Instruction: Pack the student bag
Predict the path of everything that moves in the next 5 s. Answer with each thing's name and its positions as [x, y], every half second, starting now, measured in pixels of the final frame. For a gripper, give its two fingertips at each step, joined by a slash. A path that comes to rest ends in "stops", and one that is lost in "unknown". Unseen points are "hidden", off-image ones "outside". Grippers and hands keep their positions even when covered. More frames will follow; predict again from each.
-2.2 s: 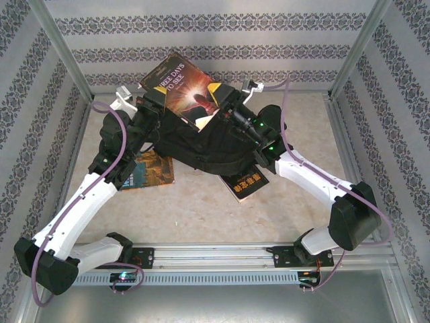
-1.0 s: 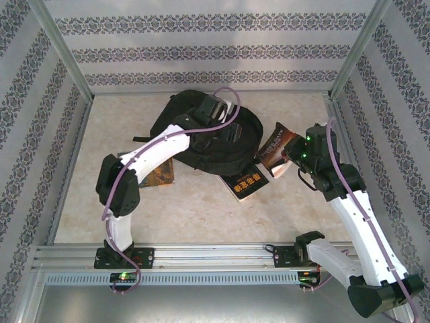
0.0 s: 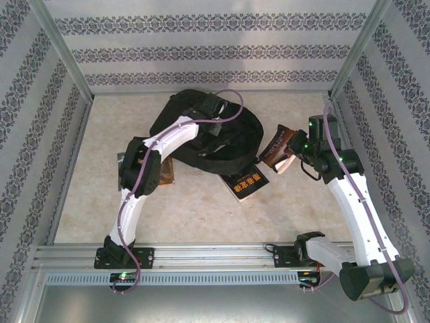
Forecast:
Three Days to See book: [281, 149] [277, 134] [265, 131] [251, 135] [249, 137] [251, 137] [257, 135] [255, 140] [237, 140] [225, 135] [216, 133]
black backpack: [206, 133] [205, 138] [203, 137] [201, 137] stops
robot's left gripper: [212, 123]/[212, 123] [203, 115]/[204, 115] [199, 112]/[200, 112] [196, 110]/[207, 108] [226, 116]/[240, 121] [224, 138]/[232, 142] [221, 128]/[221, 128] [208, 122]/[208, 122] [198, 114]/[198, 114] [196, 111]/[197, 111] [197, 111]/[197, 111]
robot's right gripper: [292, 141]/[295, 143] [290, 128]/[292, 130] [276, 127]/[278, 129] [259, 129]/[260, 131] [259, 132]/[260, 134] [260, 132]/[261, 134] [272, 132]/[273, 134] [272, 138]/[273, 140] [253, 136]/[254, 139] [239, 131]/[239, 134] [228, 127]/[228, 130]

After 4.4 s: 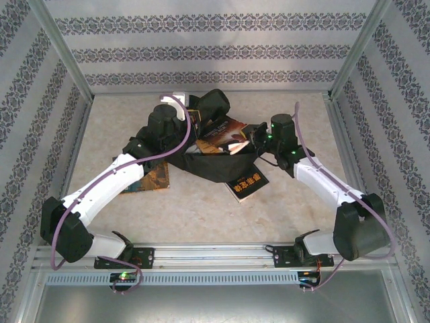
Three Days to See book: [227, 135] [217, 134] [210, 133] [205, 135] [206, 140] [208, 141] [208, 141] hidden hidden hidden hidden
black book with orange Chinese title: [241, 178] [241, 178] [241, 178] [241, 178] [241, 178] [241, 178] [241, 178] [238, 183] [237, 191] [236, 194] [236, 194]
robot's left gripper: [197, 112]/[197, 112] [197, 111]/[197, 111] [196, 109]/[197, 109] [193, 106]/[193, 106] [191, 106]/[191, 106] [191, 108]/[191, 108] [191, 105]/[192, 105] [193, 115]/[207, 113] [201, 167]/[203, 167] [209, 185]/[212, 185] [214, 188]/[219, 189]
robot's right gripper: [241, 131]/[242, 134] [231, 130]/[232, 132] [217, 122]/[218, 124] [207, 124]/[215, 133] [222, 127]/[233, 133] [265, 152]/[265, 152] [256, 173]/[257, 173] [251, 188]/[252, 189] [247, 205]/[247, 205] [244, 204]/[254, 205] [253, 193]/[263, 197]

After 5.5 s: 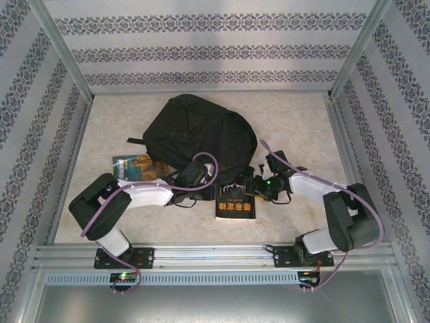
robot's left gripper: [215, 193]/[219, 193] [215, 193]/[220, 194] [215, 194]/[220, 194] [216, 193]/[220, 193] [211, 192]/[221, 193] [198, 199]/[209, 201] [208, 198]/[215, 199] [211, 198]/[215, 198] [213, 201]/[216, 201] stops
robot's right gripper: [246, 192]/[254, 195] [243, 193]/[251, 196] [244, 194]/[251, 198] [242, 196]/[248, 200] [242, 198]/[246, 202] [242, 200]/[246, 203] [239, 197]/[246, 203] [241, 191]/[247, 197] [240, 189]/[245, 195] [244, 188]/[249, 194] [242, 190]/[248, 195]

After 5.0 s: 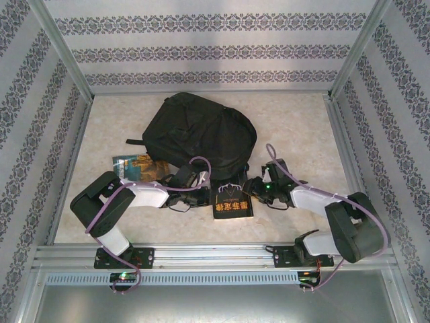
black book with orange Chinese title: [231, 194] [232, 196] [233, 197] [234, 199] [233, 180] [231, 162] [228, 146] [226, 142] [228, 141] [221, 121] [221, 103]
robot's left gripper: [214, 202]/[217, 202] [214, 203]/[217, 202] [215, 204]/[217, 204] [216, 206]/[218, 206] [213, 206]/[223, 206] [207, 178]/[219, 178] [204, 149]/[216, 149] [212, 145]/[214, 145] [213, 143]/[213, 142] [209, 128]/[209, 127] [210, 108]/[211, 106]
robot's right gripper: [241, 190]/[248, 195] [243, 196]/[249, 201] [239, 187]/[243, 191] [234, 201]/[239, 206] [243, 200]/[245, 202] [259, 180]/[262, 181] [231, 154]/[233, 154] [230, 148]/[231, 149] [234, 149]/[234, 150] [243, 142]/[246, 145] [241, 124]/[245, 129]

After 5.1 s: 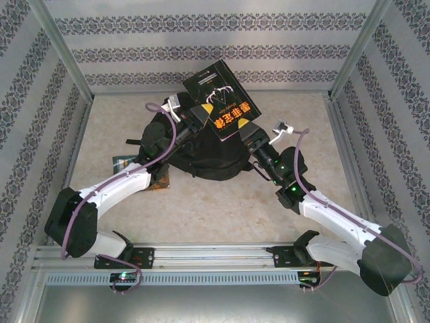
black book with orange Chinese title: [222, 100] [224, 101] [245, 120] [266, 139] [279, 151] [280, 150] [274, 151] [262, 156] stops
black backpack: [200, 136] [200, 136] [200, 136] [200, 136] [201, 137] [204, 140] [204, 144] stops
robot's left gripper: [211, 108]/[211, 106] [213, 108]/[213, 107] [214, 118]/[221, 114] [205, 117]/[223, 122] [202, 125]/[209, 128] [210, 123]/[211, 124] [208, 120]/[209, 120] [209, 117]/[210, 117] [214, 120]/[227, 121] [226, 146]/[241, 155] [232, 155]/[232, 155]
robot's right gripper: [241, 120]/[244, 126] [236, 112]/[237, 115] [259, 119]/[260, 121] [279, 148]/[282, 150] [286, 155]/[288, 157] [289, 152]/[292, 154] [285, 150]/[288, 152] [270, 158]/[271, 161] [264, 158]/[264, 160] stops

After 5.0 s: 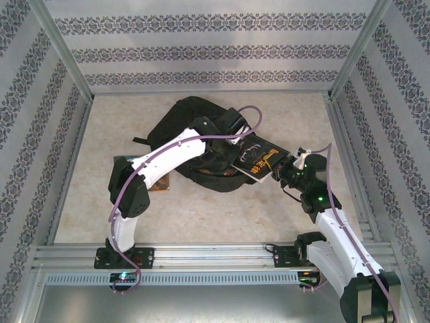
Three Days to See book: [214, 157] [215, 157] [219, 164] [220, 166] [221, 167] [221, 167] [221, 167] [221, 169] [223, 175] [227, 176] [229, 174]
black book with orange Chinese title: [259, 157] [259, 154] [261, 155] [252, 155] [241, 148] [243, 146] [243, 146] [244, 151] [241, 158] [235, 151] [229, 145]
black backpack: [202, 145] [203, 145] [206, 151] [206, 152] [208, 154] [209, 154] [209, 153] [210, 152] stops
robot's left gripper: [232, 155]/[232, 155] [221, 140]/[221, 141] [213, 135]/[214, 135] [218, 133]/[219, 134] [215, 114]/[235, 126] [232, 125]/[249, 132] [240, 136]/[249, 139] [239, 130]/[239, 131] [226, 122]/[227, 122] [232, 119]/[233, 119] [235, 118]/[235, 118]
robot's right gripper: [265, 157]/[265, 160] [270, 156]/[271, 159] [271, 157]/[273, 160] [263, 156]/[264, 159] [253, 143]/[253, 146] [248, 143]/[249, 146] [248, 144]/[249, 147] [250, 147]/[251, 149] [251, 161]/[252, 163] [244, 152]/[245, 155] [228, 142]/[229, 144]

